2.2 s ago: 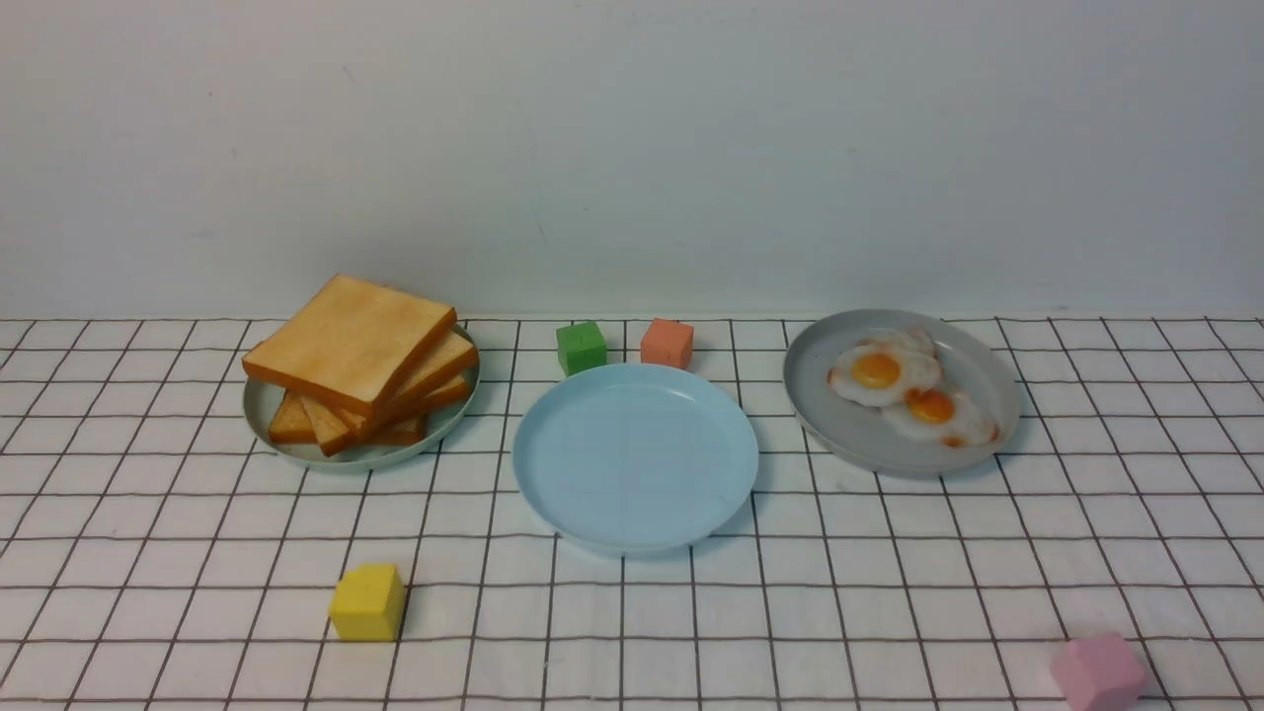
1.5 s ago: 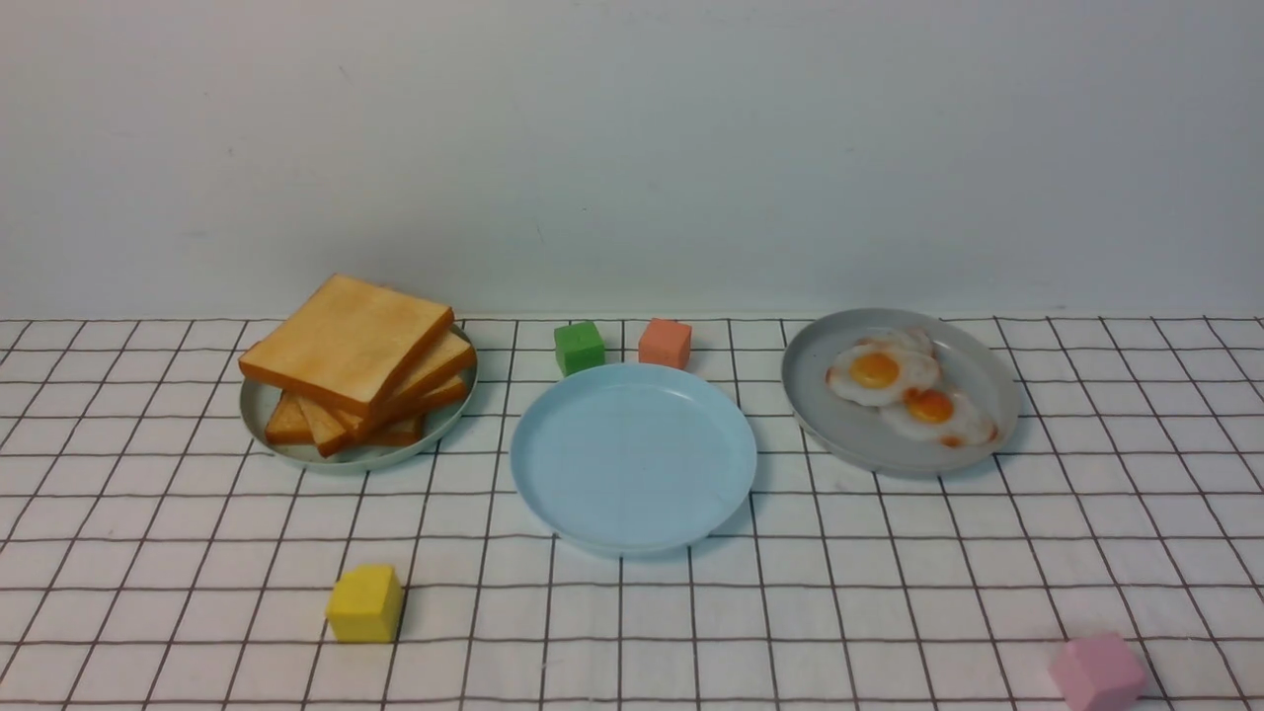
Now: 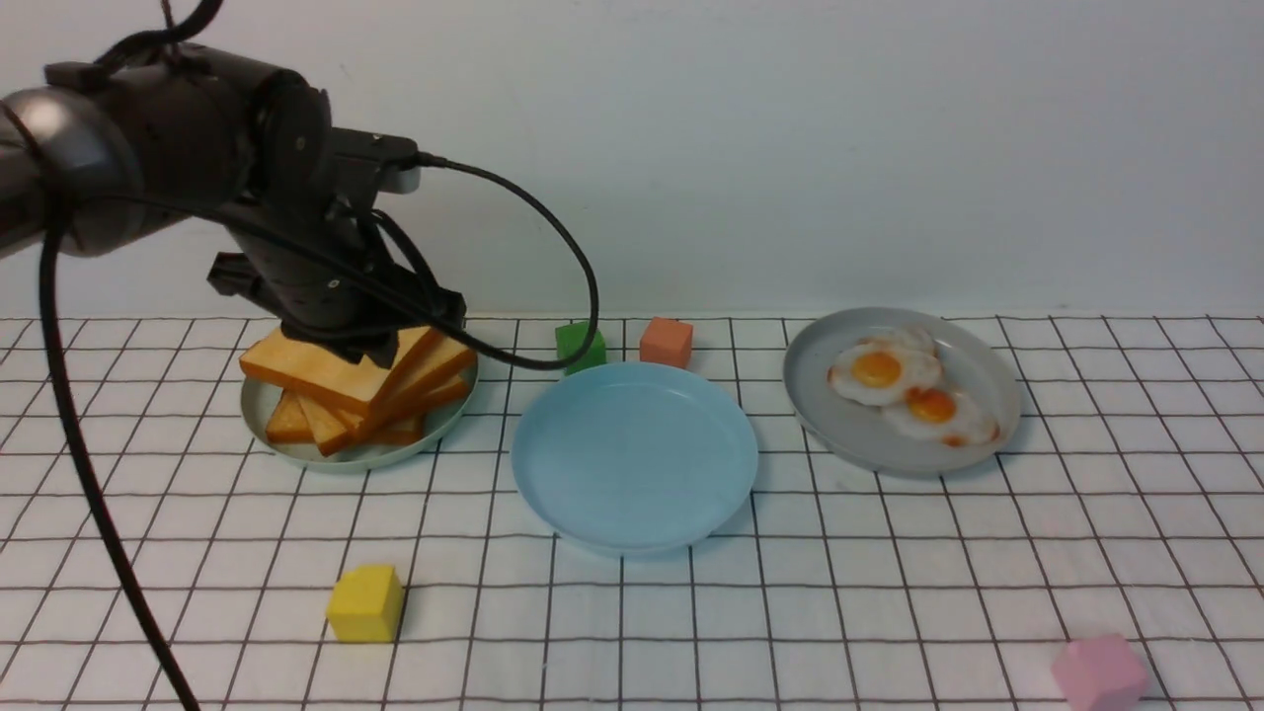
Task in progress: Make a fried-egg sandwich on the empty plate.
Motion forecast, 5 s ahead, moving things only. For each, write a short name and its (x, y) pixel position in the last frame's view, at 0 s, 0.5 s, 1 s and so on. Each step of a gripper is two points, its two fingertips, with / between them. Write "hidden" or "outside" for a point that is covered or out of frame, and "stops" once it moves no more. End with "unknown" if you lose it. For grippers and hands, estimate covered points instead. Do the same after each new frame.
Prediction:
toast slice: (348, 342) (348, 346) (338, 354) (563, 359) (593, 401) (622, 443) (634, 460) stops
robot's left gripper: (362, 351)/(388, 356) (358, 354)/(412, 370) (372, 349)/(397, 355) (594, 353)/(599, 355) (664, 426)/(670, 430) (636, 422)/(695, 452) (560, 264)/(562, 264) (278, 561)/(278, 561) (283, 556)/(283, 556) stops
robot's right gripper: outside outside outside outside outside outside (1000, 438)/(1011, 435) (943, 350)/(983, 362) (901, 341)/(952, 368) (891, 354)/(940, 378) (882, 351)/(927, 377)

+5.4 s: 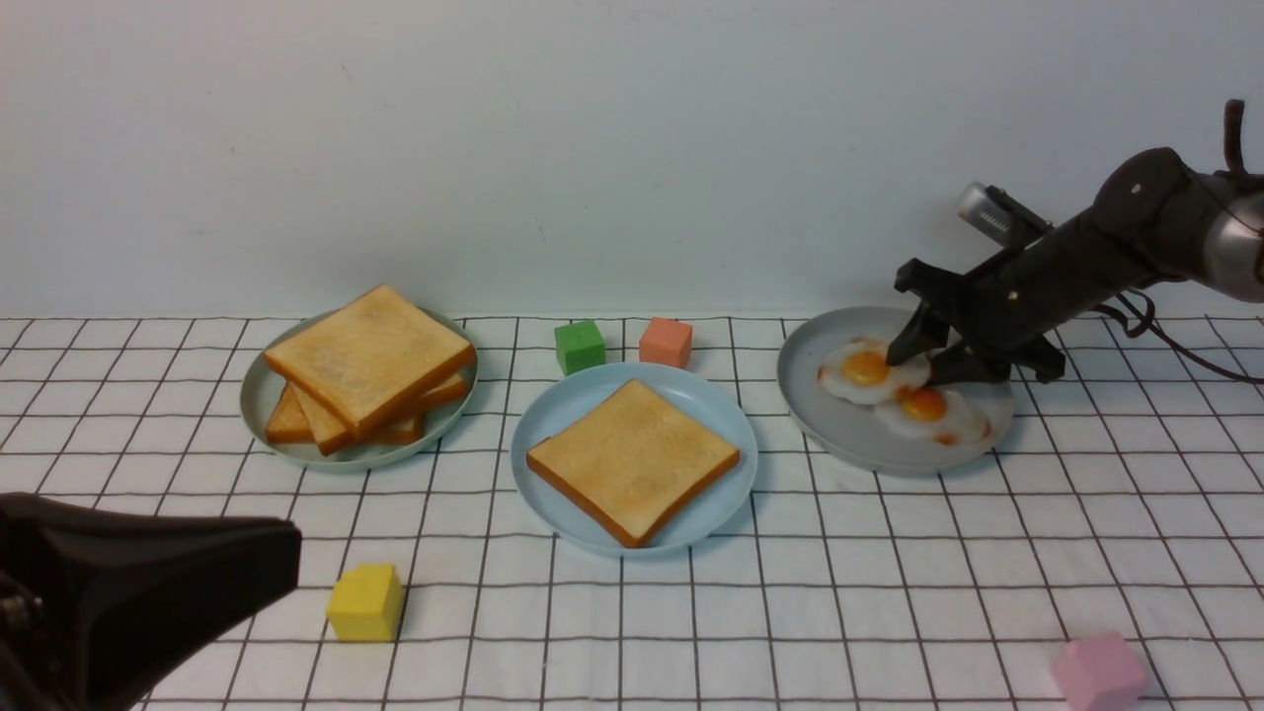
toast slice: (369, 359) (369, 359) (369, 359) (369, 359) (369, 359) (369, 359) (369, 359) (366, 357) (358, 349) (350, 342) (344, 348)
fried egg: (873, 371) (853, 365) (654, 415) (627, 423) (644, 450) stops
robot's left gripper: (286, 554)/(286, 554) (276, 545)/(277, 546) (257, 529)/(259, 530) (254, 527)/(257, 528) (253, 527)/(257, 530) (346, 515)/(346, 515) (359, 379)/(364, 380) (366, 369)/(423, 396) (373, 385)/(409, 406) (359, 329)/(383, 341) (365, 370)/(388, 382)
robot's right gripper: (891, 357)/(923, 376) (919, 295)/(927, 300) (680, 364)/(688, 368) (645, 382)/(654, 387) (693, 386)/(750, 414) (960, 324)/(971, 322) (1094, 517)/(1100, 513) (1150, 564)/(1156, 560) (1135, 579)/(1141, 573) (1145, 607)/(1152, 600) (1140, 633)/(1149, 625)

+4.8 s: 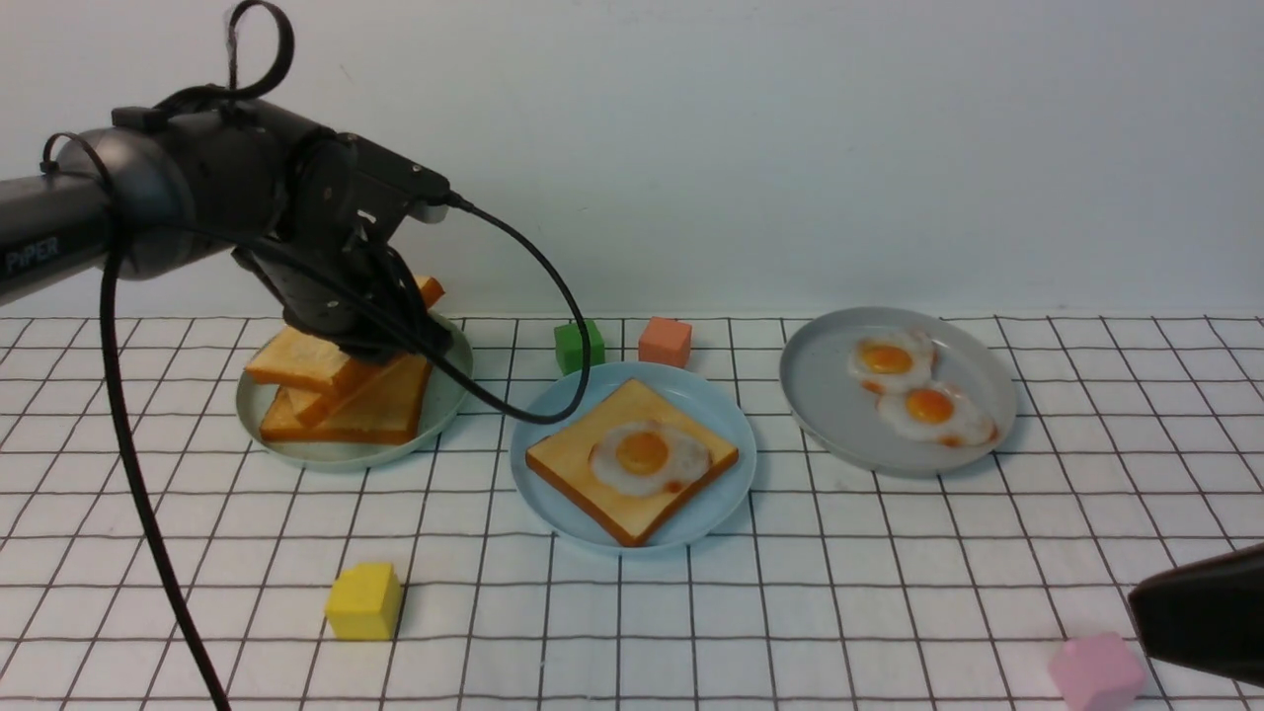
toast slice: (346, 338) (342, 364) (339, 369) (377, 364) (570, 389) (644, 424) (642, 433) stops
grey-green plate: (354, 389) (332, 386) (325, 385) (324, 385) (324, 385) (324, 385) (324, 385) (324, 385) hidden hidden (324, 385)
toast slice: (359, 363) (351, 383) (348, 387) (350, 384) (350, 381) (350, 381) (350, 381) (350, 381) hidden hidden (350, 381)
toast slice: (346, 395) (323, 387) (315, 385) (314, 385) (314, 385) hidden hidden (314, 385) hidden hidden (314, 385)
robot's left gripper: (358, 339)/(382, 351) (367, 388)/(391, 401) (367, 391)/(393, 405) (367, 342)/(378, 348) (628, 428)/(637, 436) (663, 455)/(670, 464) (668, 467)/(676, 474) (633, 451)/(674, 488) (684, 299)/(684, 299) outside outside
robot's right gripper: (1146, 620)/(1154, 612) (1155, 655)/(1165, 645) (1160, 658)/(1171, 647) (1177, 653)/(1188, 641) outside outside outside outside outside outside outside

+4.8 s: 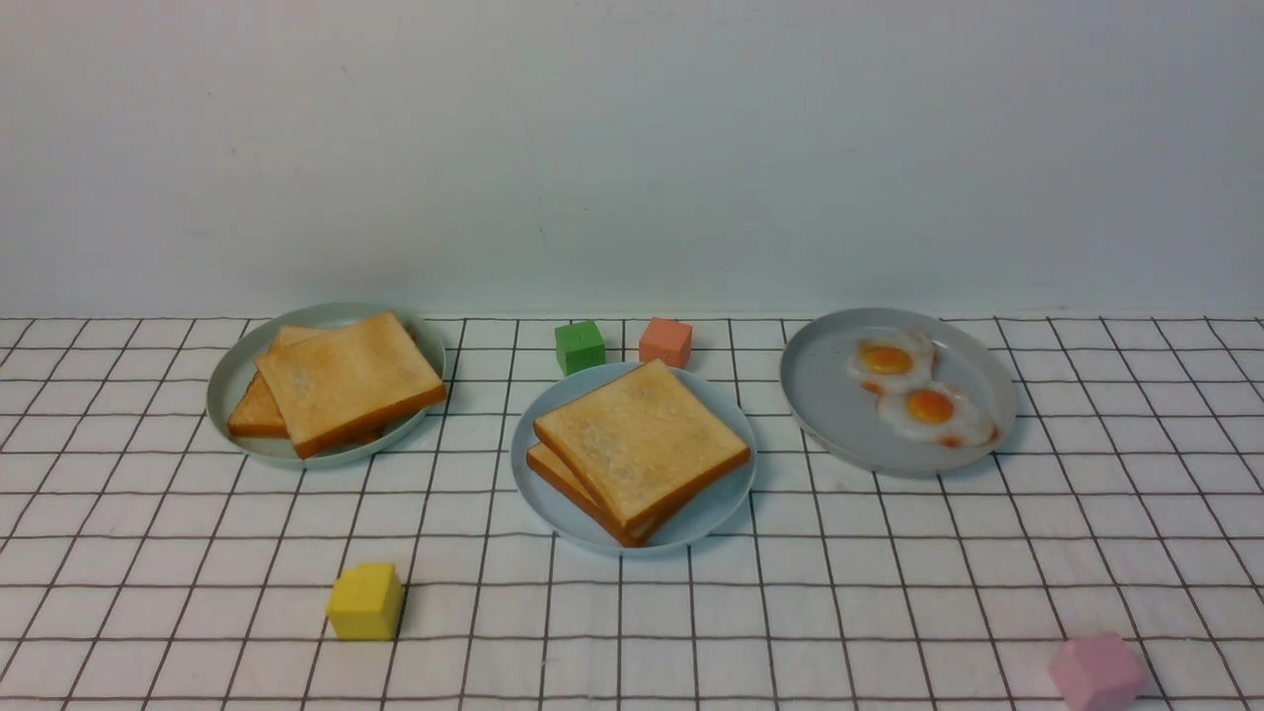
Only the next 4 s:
robot's left gripper: outside outside outside outside outside (73, 695)/(73, 695) outside stops

